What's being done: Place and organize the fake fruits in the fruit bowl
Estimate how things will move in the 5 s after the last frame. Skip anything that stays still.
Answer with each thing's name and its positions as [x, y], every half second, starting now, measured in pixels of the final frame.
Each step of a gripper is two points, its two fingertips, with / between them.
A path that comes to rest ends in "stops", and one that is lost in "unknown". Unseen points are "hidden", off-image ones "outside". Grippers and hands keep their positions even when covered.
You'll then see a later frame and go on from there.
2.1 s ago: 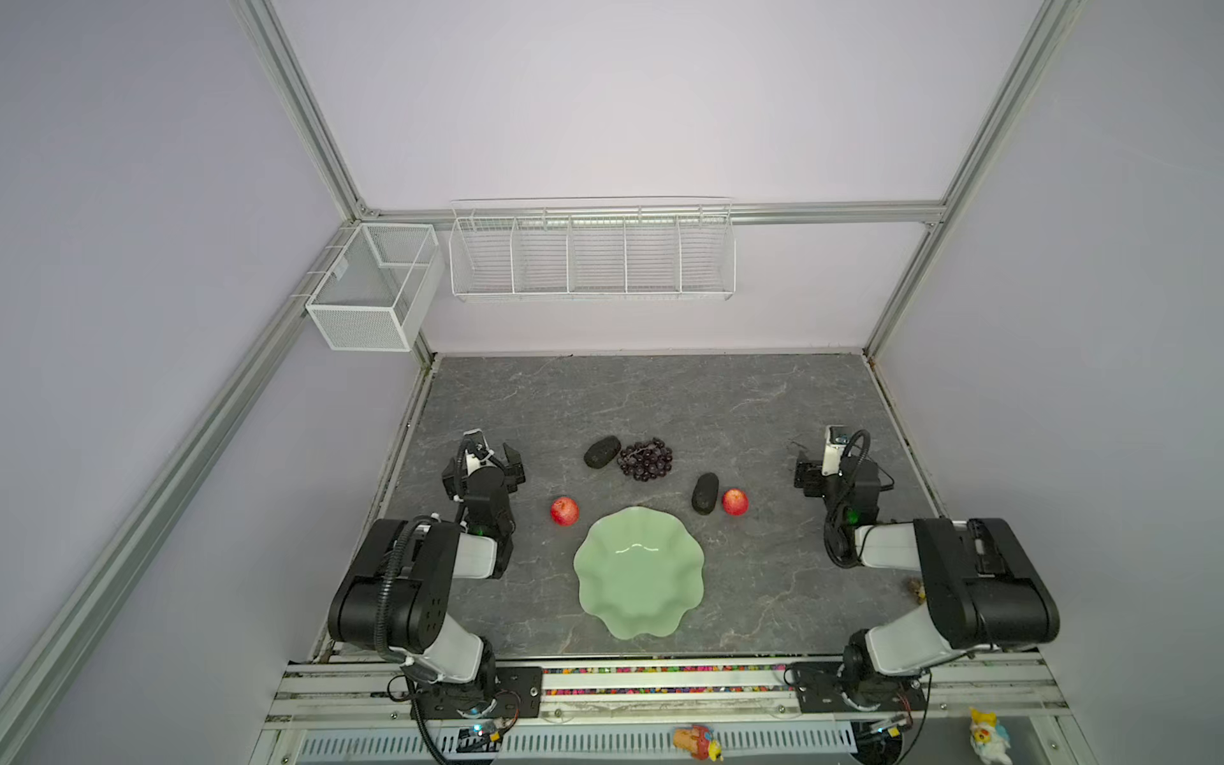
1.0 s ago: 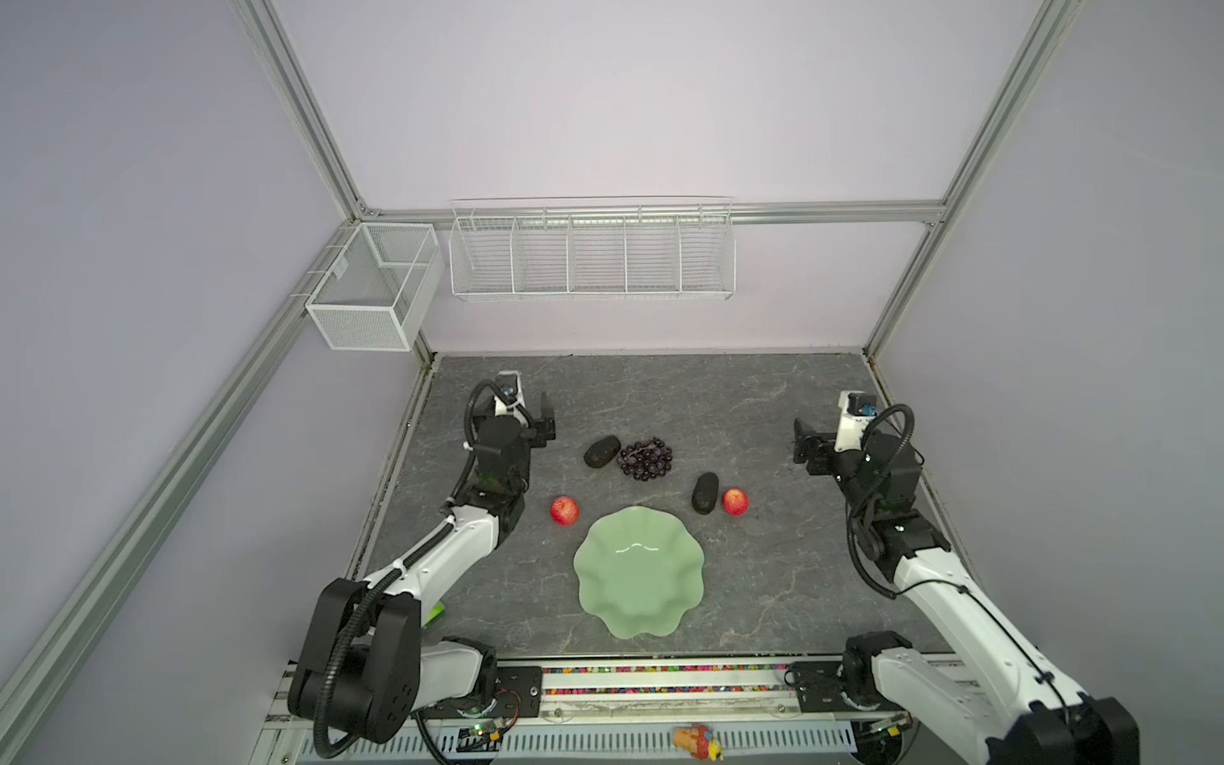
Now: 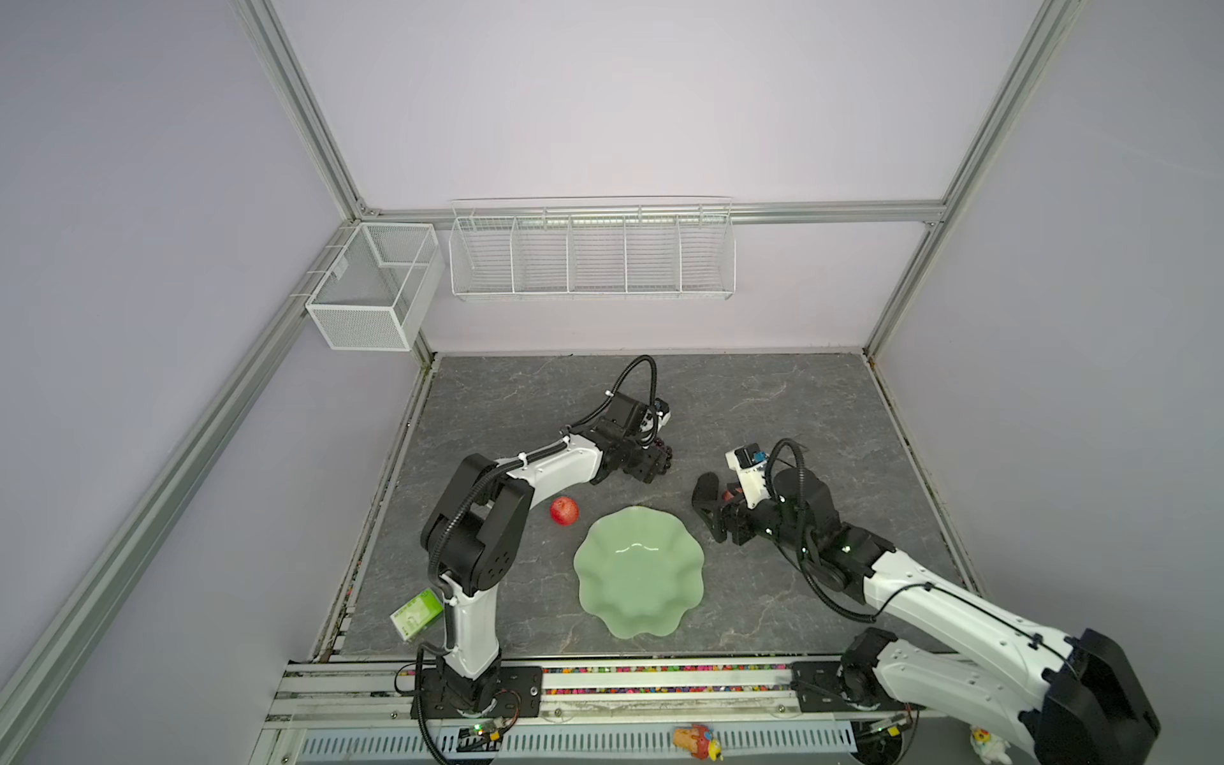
dark purple grape bunch: [645, 459] [645, 453] [648, 466] [647, 542] [642, 563] stops
dark avocado: hidden hidden hidden [602, 451] [602, 451] [602, 451] [602, 451] [602, 451] [612, 474] [615, 515] [610, 566]
left gripper: [643, 480]/[667, 455] [642, 471]/[666, 448] [639, 489]/[666, 458] [631, 570]/[659, 534] [630, 587]/[656, 551] [633, 582]/[662, 545] [608, 507]/[633, 479] [598, 467]/[619, 445] [608, 492]/[628, 469] [611, 534]/[631, 507] [607, 586]/[628, 553]
right gripper: [710, 514]/[738, 497] [712, 514]/[740, 497] [710, 514]/[740, 495] [708, 514]/[744, 492] [707, 522]/[745, 506] [697, 531]/[735, 520] [683, 527]/[719, 515] [670, 521]/[706, 508] [679, 525]/[717, 513] [689, 531]/[728, 520] [696, 538]/[736, 526]

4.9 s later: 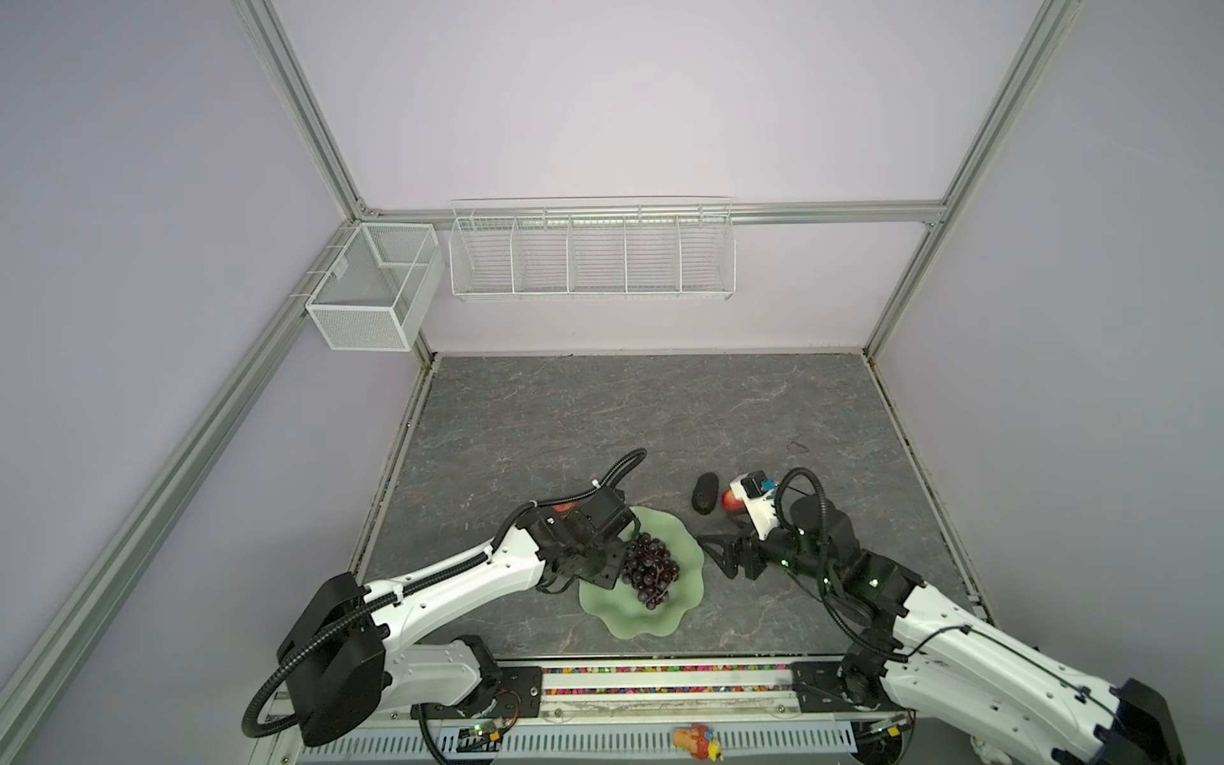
dark avocado: [706, 492] [706, 492] [706, 492] [706, 492] [705, 491] [692, 492] [654, 518] [635, 590] [630, 599] stops
left gripper: [606, 585]/[627, 553] [612, 586]/[635, 550] [622, 584]/[651, 543] [625, 584]/[654, 544] [617, 588]/[638, 546] [609, 589]/[628, 548] [585, 592]/[599, 545] [576, 592]/[590, 545] [573, 568]/[584, 527] [568, 535]/[578, 503] [570, 522]/[585, 497]
right gripper: [696, 537]/[736, 526] [698, 536]/[733, 520] [698, 521]/[721, 496] [688, 508]/[689, 477] [688, 510]/[684, 481] [679, 509]/[681, 481] [645, 532]/[669, 509] [622, 597]/[648, 580] stops

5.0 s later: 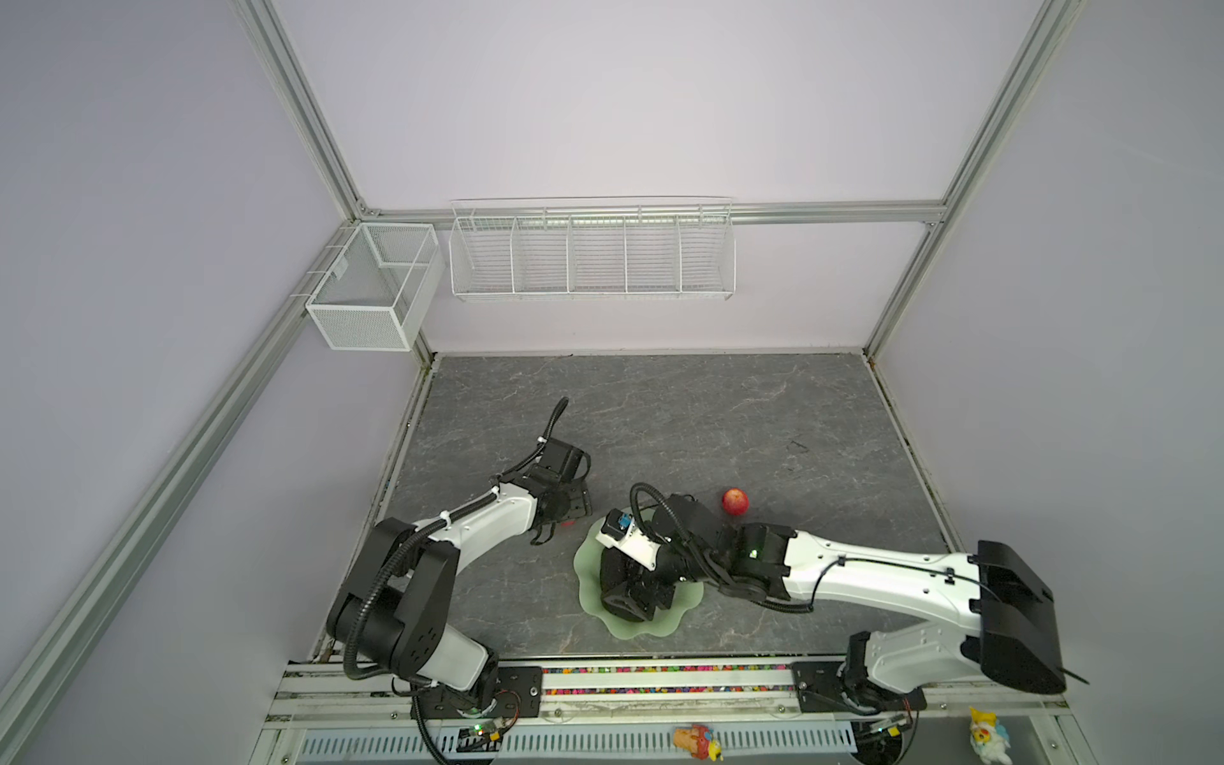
red apple: [564, 511] hidden [612, 513] hidden hidden hidden hidden hidden [620, 535] stops
red apple: [734, 501] [734, 501] hidden hidden [734, 501] hidden hidden [683, 507] [665, 538] stops
left gripper: [570, 522]/[585, 497] [570, 511]/[581, 486] [611, 536]/[627, 505] [622, 553]/[639, 522] [658, 579]/[685, 541] [679, 606]/[710, 572] [667, 601]/[698, 565] [642, 598]/[669, 562] [619, 586]/[644, 544] [582, 541]/[618, 495] [444, 490]/[530, 478]
right gripper: [622, 601]/[650, 585] [631, 583]/[658, 570] [670, 555]/[701, 546] [675, 547]/[708, 537] [731, 534]/[729, 503] [725, 520]/[723, 488] [713, 514]/[718, 487] [678, 524]/[699, 501] [662, 539]/[685, 528] [682, 506]/[715, 521] [793, 463]/[829, 463]

